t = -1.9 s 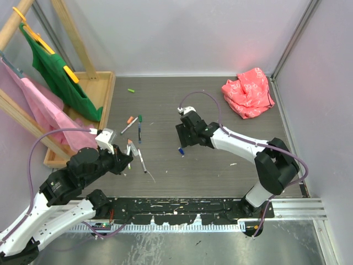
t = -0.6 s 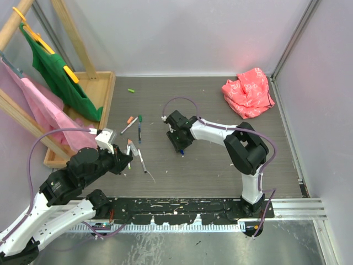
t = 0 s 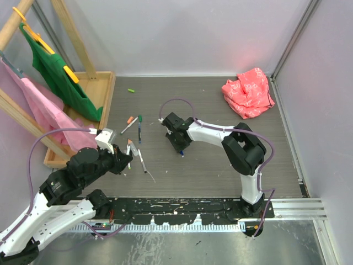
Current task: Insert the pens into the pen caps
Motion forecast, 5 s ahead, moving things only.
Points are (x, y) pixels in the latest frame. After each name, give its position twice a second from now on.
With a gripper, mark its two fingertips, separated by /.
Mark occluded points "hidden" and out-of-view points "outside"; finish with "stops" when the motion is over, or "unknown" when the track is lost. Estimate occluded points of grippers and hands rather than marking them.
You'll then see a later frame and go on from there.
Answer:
blue pen cap: (181, 152) (185, 146) hidden (189, 115) (183, 110) (177, 116) (174, 118) stops
white pen with blue tip: (127, 155) (125, 155) (135, 149) (153, 138) (163, 134) (164, 135) stops
robot's left gripper: (130, 156)/(132, 156) (128, 156)/(130, 156) (140, 152)/(141, 153) (158, 140)/(159, 141) (169, 134)/(169, 135) (170, 135)/(170, 136) (170, 139)/(171, 140) stops
robot's right gripper: (179, 151)/(182, 149) (182, 143)/(185, 142) (190, 126)/(193, 124) (189, 111)/(192, 110) (187, 102)/(189, 101) (178, 113)/(179, 111) (175, 113)/(176, 111) (173, 115)/(174, 113) stops

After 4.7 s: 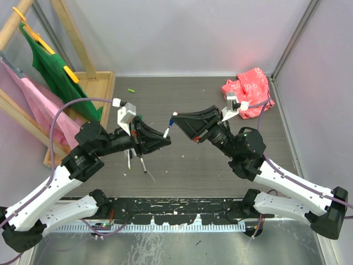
blue pen cap: (173, 119) (172, 120) (172, 121) (171, 122) (171, 126) (171, 129) (168, 131) (165, 129) (163, 124) (160, 126) (158, 127)
white pen with blue tip: (164, 137) (165, 137) (165, 137) (165, 137) (165, 139) (165, 141) (163, 144) (161, 141) (159, 136) (157, 138) (155, 140)
robot's left gripper: (170, 139)/(171, 140) (171, 139)/(171, 140) (171, 139)/(171, 140) (171, 139)/(171, 140) (171, 139)/(171, 141) (171, 141)/(171, 143) (168, 144)/(168, 146) (168, 142)/(168, 144) (165, 137)/(166, 139) (162, 138)/(162, 140) (162, 140)/(162, 141)
robot's right gripper: (173, 116)/(174, 114) (173, 116)/(173, 114) (172, 117)/(173, 115) (171, 119)/(172, 117) (171, 123)/(172, 121) (170, 127)/(171, 125) (165, 131)/(166, 129) (164, 128)/(165, 126) (160, 138)/(164, 131) (165, 126)/(173, 114) (147, 121)/(157, 111)

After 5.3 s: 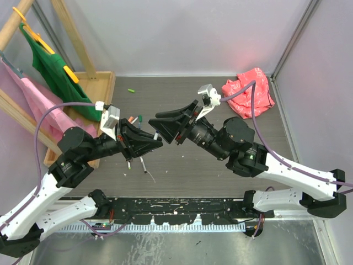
blue pen cap: hidden hidden (154, 126) (149, 129) hidden hidden hidden (142, 126) (147, 131) (168, 113) (174, 119)
white pen with blue tip: (155, 140) (153, 139) (151, 138) (145, 141) (142, 143) (141, 140) (141, 136) (140, 139) (145, 144) (164, 125) (173, 130)
robot's left gripper: (162, 140)/(162, 141) (162, 139)/(162, 140) (159, 136)/(159, 138) (153, 139)/(153, 141) (149, 142)/(150, 143) (153, 138)/(153, 140) (154, 132)/(155, 134) (149, 140)/(149, 142) (154, 142)/(154, 144) (169, 126)/(170, 126) (173, 133)/(175, 133)
robot's right gripper: (150, 120)/(156, 114) (151, 121)/(153, 118) (149, 121)/(151, 118) (139, 127)/(141, 125) (135, 129)/(137, 127) (140, 125)/(143, 122) (147, 136)/(153, 129) (168, 148)/(174, 141) (177, 150)/(186, 144) (202, 136)/(214, 135) (208, 144)/(223, 144)

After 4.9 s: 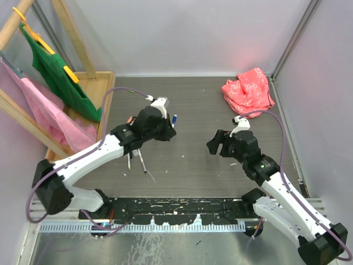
blue pen cap: (174, 119) hidden hidden hidden hidden hidden (200, 134) stops
white pen with blue tip: (172, 129) (184, 132) (192, 136) (198, 140) (200, 142) stops
robot's left gripper: (173, 132)/(174, 132) (182, 135)/(183, 135) (198, 139)/(199, 139) (198, 143)/(200, 143) (198, 143)/(202, 143) (199, 134)/(206, 134) (174, 135)/(183, 136) (136, 147)/(149, 145) (124, 146)/(135, 143) (128, 146)/(136, 144) (129, 147)/(137, 144)
robot's right gripper: (208, 144)/(223, 144) (212, 146)/(226, 146) (220, 147)/(234, 146) (223, 149)/(237, 149) (224, 150)/(238, 150) (224, 151)/(238, 150) (223, 150)/(237, 150) (219, 149)/(233, 149) stops

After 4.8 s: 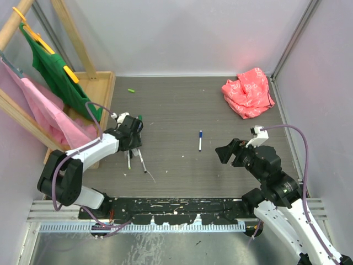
orange highlighter with grey barrel: (133, 147) (133, 147) (133, 147) (132, 137) (135, 127) (147, 136) (162, 143) (160, 137) stops
robot's left gripper: (129, 146)/(137, 144) (129, 148)/(136, 145) (130, 148)/(135, 146) (130, 141)/(134, 139) (132, 122)/(135, 121) (142, 136)/(145, 135) (162, 142)/(166, 143) (158, 137)/(162, 137) stops
robot's right gripper: (216, 149)/(231, 149) (216, 149)/(231, 149) (216, 148)/(231, 149) (217, 148)/(232, 149) (210, 146)/(224, 145) (206, 140)/(218, 139) (200, 137)/(209, 136) (170, 151)/(180, 147) (158, 146)/(164, 143) (155, 147)/(160, 145) (157, 145)/(159, 144)

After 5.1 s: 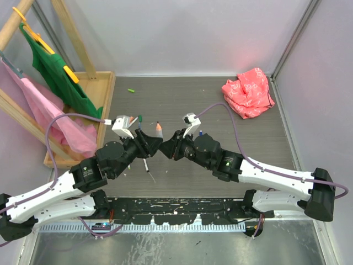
orange highlighter with grey barrel: (159, 137) (179, 142) (190, 149) (190, 152) (190, 154) (189, 154) (188, 155) (189, 154) (196, 151) (206, 147) (210, 147)
orange pen cap: (130, 120) (130, 120) hidden hidden (130, 120) (130, 120) (129, 120) (129, 119) (131, 109) hidden hidden
robot's left gripper: (154, 138)/(162, 138) (130, 129)/(144, 127) (125, 128)/(136, 126) (125, 124)/(133, 123) (123, 118)/(131, 117) (125, 118)/(132, 117) (127, 120)/(132, 120) (127, 120)/(131, 120) (135, 108)/(138, 108) (161, 137)/(165, 138) (178, 154)/(182, 156)
robot's right gripper: (158, 145)/(161, 144) (176, 150)/(179, 150) (188, 157)/(190, 157) (188, 161)/(191, 160) (188, 163)/(190, 162) (187, 163)/(190, 162) (186, 164)/(189, 163) (186, 164)/(189, 163) (195, 159)/(198, 158) (204, 155)/(207, 155) (206, 155)/(209, 155)

